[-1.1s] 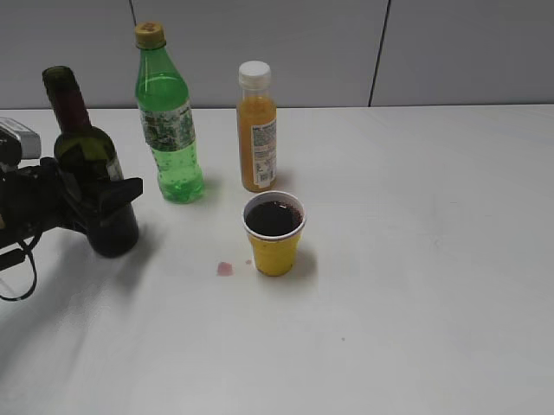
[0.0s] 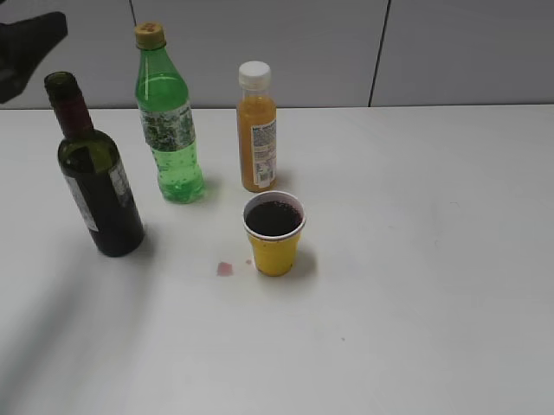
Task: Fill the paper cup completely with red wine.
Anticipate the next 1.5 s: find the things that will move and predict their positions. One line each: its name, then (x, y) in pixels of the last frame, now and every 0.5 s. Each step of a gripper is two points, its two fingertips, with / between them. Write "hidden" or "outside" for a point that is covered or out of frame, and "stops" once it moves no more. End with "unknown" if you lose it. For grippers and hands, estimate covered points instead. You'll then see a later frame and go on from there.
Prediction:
robot's left gripper: outside/(33, 3) outside outside outside

